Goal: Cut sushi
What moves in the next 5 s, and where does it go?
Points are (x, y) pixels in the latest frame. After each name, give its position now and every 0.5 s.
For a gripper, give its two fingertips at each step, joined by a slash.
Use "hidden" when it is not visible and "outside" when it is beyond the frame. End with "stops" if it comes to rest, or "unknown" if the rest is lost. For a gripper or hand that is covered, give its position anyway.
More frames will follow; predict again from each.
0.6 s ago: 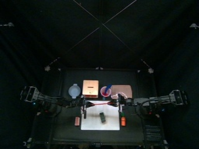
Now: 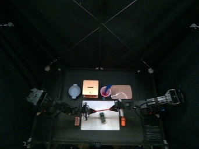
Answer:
red string: (102, 110) (103, 112) stops
robot's left gripper: (96, 113)/(96, 114) (98, 117)/(98, 118) (98, 118)/(98, 119) (98, 118)/(98, 118) (98, 118)/(98, 118) (98, 118)/(98, 118) (97, 117)/(98, 117) (97, 117)/(97, 118) (97, 114)/(97, 114) (96, 111)/(96, 112) (97, 116)/(97, 117)
robot's right gripper: (111, 109)/(111, 109) (112, 111)/(112, 110) (112, 111)/(112, 111) (112, 111)/(111, 111) (112, 112)/(112, 111) (111, 112)/(111, 111) (111, 112)/(111, 111) (112, 112)/(111, 112) (111, 113)/(111, 113) (111, 114)/(111, 113) (113, 115)/(113, 114)

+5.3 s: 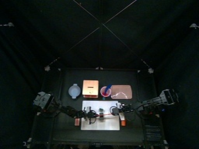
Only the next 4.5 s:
robot's left gripper: (97, 117)/(97, 118) (97, 117)/(97, 118) (97, 117)/(97, 118) (96, 117)/(96, 118) (97, 118)/(97, 118) (97, 120)/(97, 121) (97, 120)/(97, 121) (96, 121)/(96, 122) (96, 121)/(96, 122) (96, 116)/(96, 117)

